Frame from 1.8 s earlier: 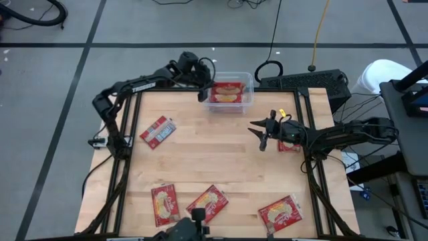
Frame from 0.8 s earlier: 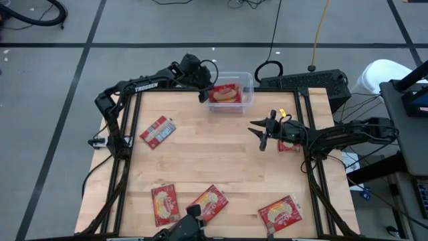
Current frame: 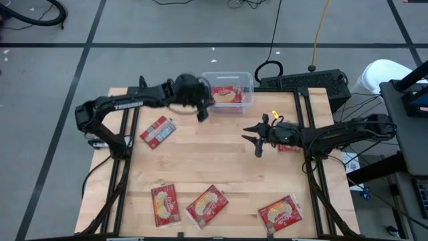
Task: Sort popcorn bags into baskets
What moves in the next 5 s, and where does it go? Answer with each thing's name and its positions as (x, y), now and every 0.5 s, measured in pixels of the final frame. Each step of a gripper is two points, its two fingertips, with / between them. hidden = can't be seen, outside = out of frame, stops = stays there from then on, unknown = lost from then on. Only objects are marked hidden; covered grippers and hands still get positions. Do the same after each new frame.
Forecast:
red popcorn bag: (207, 206) (207, 206) (207, 206) (206, 205) (206, 205) (205, 204) (201, 200) (200, 199) (202, 197) (209, 184) (216, 164)
robot's left gripper: (213, 99)/(215, 103) (214, 156)/(214, 161) (205, 177)/(205, 182) (203, 177)/(203, 182) (203, 177)/(203, 182) (203, 176)/(203, 181) (206, 173)/(207, 181) (209, 175)/(207, 186) (204, 190)/(204, 191) (207, 165)/(207, 166) (209, 153)/(209, 153)
robot's right gripper: (242, 135)/(243, 130) (239, 167)/(239, 161) (233, 200)/(232, 194) (227, 207)/(225, 199) (228, 205)/(226, 196) (224, 194)/(224, 194) (215, 184)/(215, 184) (212, 182)/(212, 182) (212, 181)/(212, 181) (223, 167)/(224, 163) (230, 165)/(233, 155)

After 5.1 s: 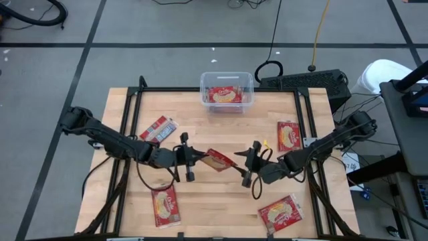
red popcorn bag: (218, 160) (221, 155) (223, 143) (224, 127) (227, 109) (223, 90) (222, 82) (223, 87) (224, 89) (225, 95) (225, 95)
robot's left gripper: (209, 154)/(209, 154) (211, 149)/(211, 149) (213, 139)/(213, 142) (208, 125)/(210, 132) (207, 126)/(210, 133) (210, 138)/(211, 146) (208, 140)/(210, 148) stops
robot's right gripper: (231, 164)/(235, 153) (233, 159)/(235, 150) (231, 144)/(231, 144) (237, 128)/(237, 128) (241, 109)/(241, 109) (236, 85)/(236, 85) (235, 74)/(235, 74) (233, 84)/(233, 84) (234, 83)/(234, 83) (233, 85)/(234, 81) (226, 96)/(227, 91)

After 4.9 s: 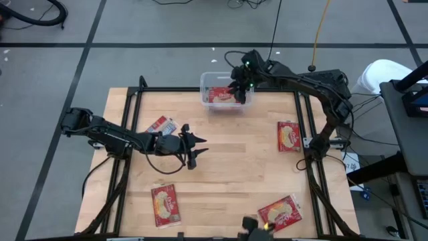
red popcorn bag: (158, 132) (158, 132) (158, 132) (158, 132) (158, 132) (158, 132) (159, 131) (170, 133) (182, 145) (184, 151) (186, 152)
robot's left gripper: (207, 141)/(209, 148) (189, 134)/(193, 140) (165, 130)/(170, 134) (161, 135)/(166, 141) (151, 145)/(158, 150) (149, 145)/(155, 148) (153, 147)/(153, 147) (169, 147)/(169, 147) (176, 159)/(176, 159) (174, 165)/(174, 165) (177, 166)/(177, 166)
robot's right gripper: (227, 92)/(229, 87) (225, 115)/(226, 110) (228, 154)/(228, 149) (231, 170)/(231, 164) (231, 170)/(231, 164) (231, 170)/(231, 164) (231, 170)/(230, 163) (228, 164)/(229, 157) (207, 162)/(208, 154) (194, 161)/(195, 150) (189, 164)/(189, 154)

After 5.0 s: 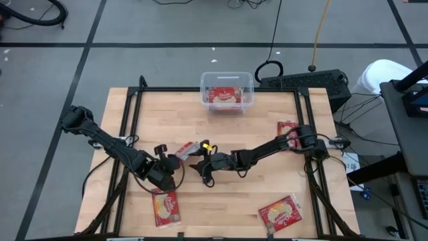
red popcorn bag: (186, 152) (190, 158) (196, 156) (204, 153) (219, 147) (224, 146) (225, 149) (225, 149) (225, 148) (214, 121) (217, 86)
robot's left gripper: (177, 166)/(177, 166) (183, 169)/(183, 169) (183, 155)/(185, 162) (180, 147)/(184, 155) (192, 153)/(195, 161) (201, 152)/(202, 162) (209, 148)/(211, 162) (215, 151)/(216, 158) (217, 154)/(217, 155) (202, 130)/(203, 131) (200, 90)/(200, 91)
robot's right gripper: (189, 164)/(189, 154) (189, 162)/(189, 157) (193, 159)/(193, 158) (208, 151)/(208, 150) (221, 146)/(221, 145) (225, 146)/(225, 145) (226, 148)/(226, 147) (226, 148)/(226, 147) (226, 148)/(226, 146) (227, 134)/(230, 128) (232, 142)/(234, 136)

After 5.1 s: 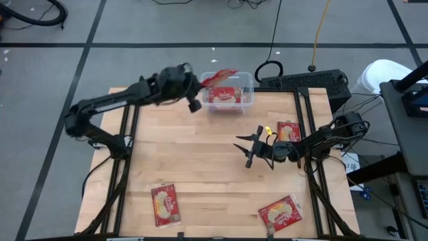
red popcorn bag: (218, 78) (220, 84) (223, 90) (225, 94) stops
red popcorn bag: (289, 137) (289, 137) (289, 137) (289, 137) (289, 137) (289, 137) (289, 137) (289, 137) (289, 137) (284, 137) (247, 145)
robot's left gripper: (203, 85)/(203, 86) (211, 89)/(212, 91) (209, 92)/(209, 94) (207, 82)/(208, 86) (212, 92)/(213, 97) (217, 112)/(217, 118) (213, 137)/(214, 142) (212, 150)/(213, 155) (211, 155)/(212, 161) (211, 155)/(212, 161) (212, 151)/(212, 157)
robot's right gripper: (233, 143)/(235, 137) (238, 144)/(240, 138) (238, 144)/(240, 138) (238, 144)/(240, 138) (239, 145)/(241, 140) (240, 148)/(242, 142) (249, 153)/(252, 146) (282, 151)/(284, 144) (280, 154)/(283, 147) (277, 150)/(278, 149) (246, 158)/(246, 158)

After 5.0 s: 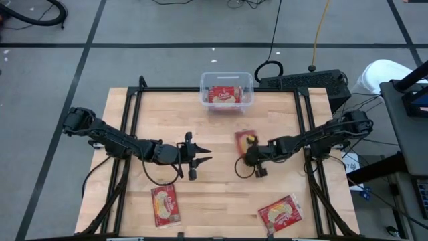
red popcorn bag: (247, 145) (233, 161) (233, 161) (233, 161) (232, 161) (232, 159) (232, 157) (232, 150) (229, 126) (226, 102) (224, 83)
robot's left gripper: (212, 151)/(212, 157) (208, 143)/(210, 147) (207, 144)/(209, 148) (218, 151)/(219, 156) (218, 158)/(219, 162) (216, 157)/(217, 162) (217, 155)/(218, 160) (212, 144)/(214, 149) (211, 144)/(212, 149) (206, 145)/(208, 149) (206, 145)/(208, 149)
robot's right gripper: (246, 158)/(246, 158) (242, 173)/(241, 172) (243, 167)/(243, 160) (241, 164)/(245, 155) (238, 157)/(243, 151) (238, 164)/(242, 159) (236, 163)/(236, 161) (240, 153)/(240, 153) (244, 128)/(244, 128) (240, 95)/(241, 94) (233, 83)/(233, 83)

